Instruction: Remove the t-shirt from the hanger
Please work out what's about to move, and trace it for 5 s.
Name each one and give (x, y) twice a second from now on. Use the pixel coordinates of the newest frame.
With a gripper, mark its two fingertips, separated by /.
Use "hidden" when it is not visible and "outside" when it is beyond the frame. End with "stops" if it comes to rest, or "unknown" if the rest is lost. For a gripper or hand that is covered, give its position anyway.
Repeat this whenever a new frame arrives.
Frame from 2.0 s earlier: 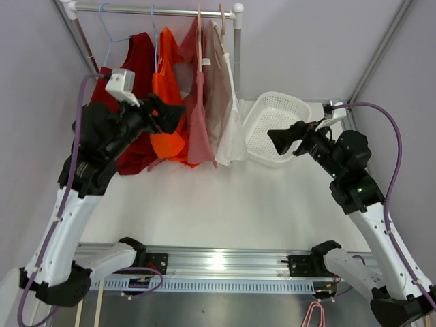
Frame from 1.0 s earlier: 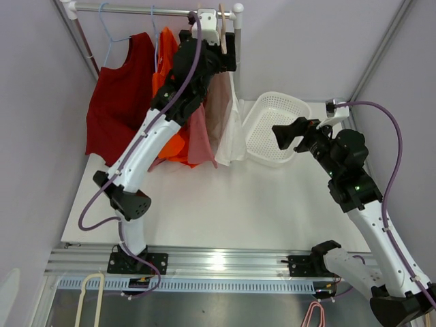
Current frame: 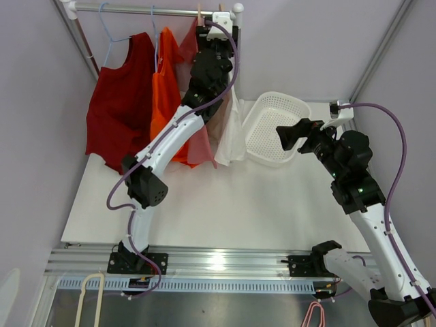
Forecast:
white t-shirt: (224, 106) (219, 104) (211, 102) (205, 105) (197, 110) (206, 118) (207, 127) (208, 137) (213, 148) (217, 138) (225, 146)
pink t-shirt: (194, 102) (192, 102) (189, 102) (185, 102) (185, 102) (186, 102) (187, 102) (187, 102) (187, 101) (188, 100) (190, 98)
orange t-shirt: (170, 104) (170, 104) (169, 104) (167, 105) (163, 106) stops
beige plastic hanger: (222, 56) (216, 55) (210, 53) (203, 53) (197, 61) (201, 71) (203, 69) (204, 69) (200, 74) (180, 92) (140, 119)
beige plastic hanger: (199, 57) (197, 57) (195, 57) (192, 59) (191, 60) (189, 60) (189, 60) (189, 60) stops
robot's left gripper: (208, 26)/(227, 26) (214, 20)/(216, 21) (214, 15)/(214, 15) (207, 12)/(207, 12) (195, 22)/(195, 22) (186, 24)/(186, 24) (187, 25)/(187, 25) (196, 15)/(196, 15) (197, 19)/(197, 19) (202, 31)/(202, 31) (140, 51)/(140, 51)
robot's right gripper: (278, 126)/(302, 125) (277, 129)/(300, 126) (275, 130)/(297, 127) (272, 130)/(295, 128) (229, 133)/(250, 122) (197, 162)/(218, 142) (200, 150)/(200, 150) (209, 186)/(209, 186) (209, 225)/(209, 225) (231, 178)/(231, 178) (249, 120)/(249, 120)

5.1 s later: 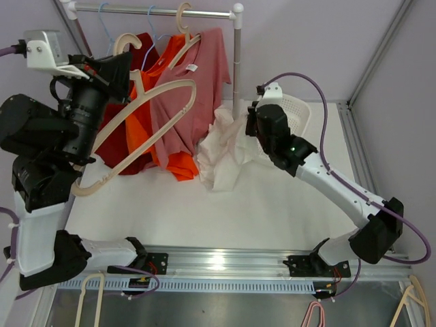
white t-shirt: (226, 147) (245, 102) (264, 111) (262, 124) (256, 131) stops
beige plastic hanger: (134, 123) (163, 124) (172, 112) (182, 94) (199, 77) (205, 57) (211, 63) (214, 62) (217, 62) (213, 64) (212, 63)
robot's left gripper: (132, 52)/(132, 52) (177, 66)/(177, 66) (179, 57)/(179, 57) (189, 41)/(189, 41) (203, 25)/(203, 25) (209, 1)/(209, 1) (218, 14)/(218, 14) (215, 13)/(217, 13) (211, 10)/(217, 11) (176, 1)/(190, 3) (171, 16)/(184, 18)
robot's right gripper: (250, 116)/(250, 116) outside outside (285, 55)/(285, 55) (272, 127)/(291, 135) (274, 111)/(294, 120) (277, 102)/(298, 111) (276, 104)/(297, 113) stops

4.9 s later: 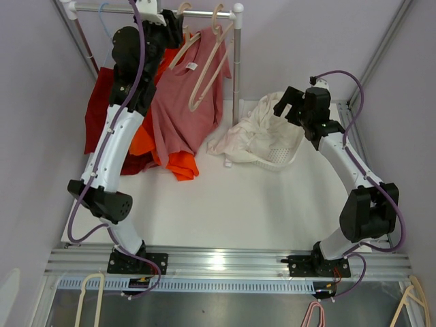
pink t-shirt: (191, 97) (191, 97) (190, 97) (189, 96) (189, 94) (187, 93) (181, 92) (183, 113) (188, 132) (189, 142) (192, 155)
orange t-shirt: (162, 109) (162, 109) (162, 109) (162, 109) (163, 109) (162, 109) (159, 109) (155, 113) (156, 118) (156, 122) (155, 123)
beige plastic hanger: (185, 61) (185, 61) (185, 61) (184, 59) (184, 57) (181, 55) (173, 50) (171, 66) (172, 82) (174, 82) (179, 72)
robot's left gripper: (169, 13)/(182, 15) (169, 28)/(181, 31) (178, 31)/(185, 33) (179, 24)/(186, 26) (187, 23)/(187, 23) (184, 19)/(184, 19) (173, 11)/(173, 11) (174, 21)/(174, 21) (153, 34)/(153, 34) (156, 33)/(156, 33) (168, 14)/(168, 14)
robot's right gripper: (276, 107)/(296, 116) (275, 108)/(296, 116) (278, 108)/(298, 116) (278, 108)/(298, 116) (277, 108)/(297, 116) (276, 109)/(296, 116) (270, 111)/(291, 117) (221, 140)/(243, 125) (191, 173)/(210, 149) (184, 151)/(184, 151) (186, 185)/(186, 185)

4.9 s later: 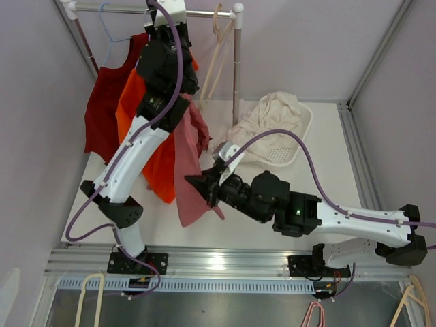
pink t-shirt: (191, 150) (196, 174) (196, 145) (201, 156) (209, 190) (220, 199) (221, 198) (223, 196) (258, 152) (276, 87) (270, 118)
orange t-shirt: (155, 123) (155, 124) (159, 118) (163, 117) (165, 117) (165, 117) (164, 117) (163, 117) (172, 119) (174, 115) (174, 114)
beige plastic hanger: (176, 72) (191, 75) (127, 113) (134, 132) (139, 143) (132, 141) (137, 123) (141, 106) (149, 94) (153, 84) (167, 75)
robot's left gripper: (162, 14)/(162, 14) (182, 25)/(182, 25) (134, 42)/(134, 42) (152, 78)/(152, 78) (159, 91)/(159, 91) (140, 86)/(140, 86) (154, 60)/(154, 60) (145, 48)/(145, 48) (150, 38)/(150, 38) (155, 32)/(155, 32) (170, 25)/(170, 25)
robot's right gripper: (186, 175)/(186, 175) (193, 205)/(193, 205) (227, 162)/(227, 162) (215, 164)/(216, 163) (209, 175)/(227, 161) (210, 190)/(229, 177) (206, 209)/(225, 198) (223, 205)/(223, 205) (274, 109)/(275, 109) (296, 36)/(296, 36) (271, 119)/(277, 120)

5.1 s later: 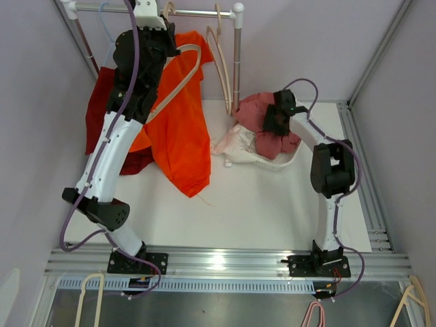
orange t-shirt: (174, 114) (174, 114) (173, 114) (171, 114) (171, 114) (171, 114) (171, 113) (169, 111) (168, 106) (168, 99) (169, 109)
beige plastic hanger: (169, 74) (182, 65) (193, 64) (203, 64) (205, 63) (204, 62) stops
light blue wire hanger: (155, 63) (155, 63) (155, 63) (155, 63) (155, 63) (155, 63) (155, 63) (153, 61) (150, 58) (149, 54) (148, 62)
robot's left gripper: (172, 24)/(172, 24) (187, 18)/(187, 18) (197, 19)/(197, 19) (203, 19)/(203, 19) (199, 20)/(205, 21) outside (136, 29)/(157, 33) (146, 30)/(156, 32) (155, 29)/(155, 29) (151, 14)/(151, 14) (151, 40)/(151, 40)
robot's right gripper: (265, 129)/(279, 132) (279, 90)/(303, 98) (281, 92)/(305, 99) (280, 94)/(304, 101) (279, 95)/(303, 101) (276, 95)/(300, 101) (275, 95)/(298, 101) (274, 93)/(298, 99) (273, 93)/(296, 98) (272, 94)/(295, 99) (252, 110)/(275, 108)

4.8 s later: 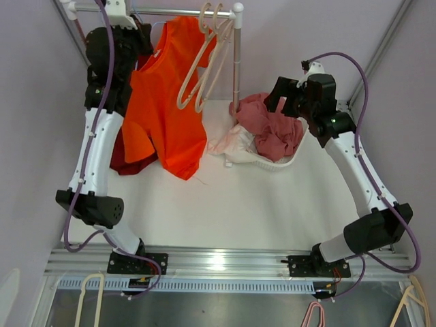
orange t-shirt: (168, 97) (171, 127) (174, 154) (178, 161) (183, 170) (179, 166) (180, 172) (185, 179) (185, 185) (182, 188) (178, 188)
light blue wire hanger: (149, 52) (146, 75) (145, 95) (150, 95) (159, 93) (153, 96) (120, 169) (109, 195) (112, 197) (126, 190) (126, 186)
robot's left gripper: (150, 25)/(150, 25) (136, 58)/(136, 58) (125, 61)/(125, 61) (129, 60)/(129, 60) (143, 54)/(143, 54) (145, 58)/(145, 58) (127, 130)/(127, 130) (123, 163)/(123, 163) (97, 154)/(97, 154) (135, 153)/(135, 153) (135, 153)/(135, 153)
robot's right gripper: (265, 100)/(288, 104) (214, 151)/(234, 137) (174, 178)/(190, 155) (174, 176)/(174, 176) (191, 213)/(191, 213) (175, 209)/(175, 209) (198, 167)/(198, 167) (194, 183)/(196, 181) (193, 196)/(211, 186) (173, 195)/(190, 184) (160, 200)/(176, 187)

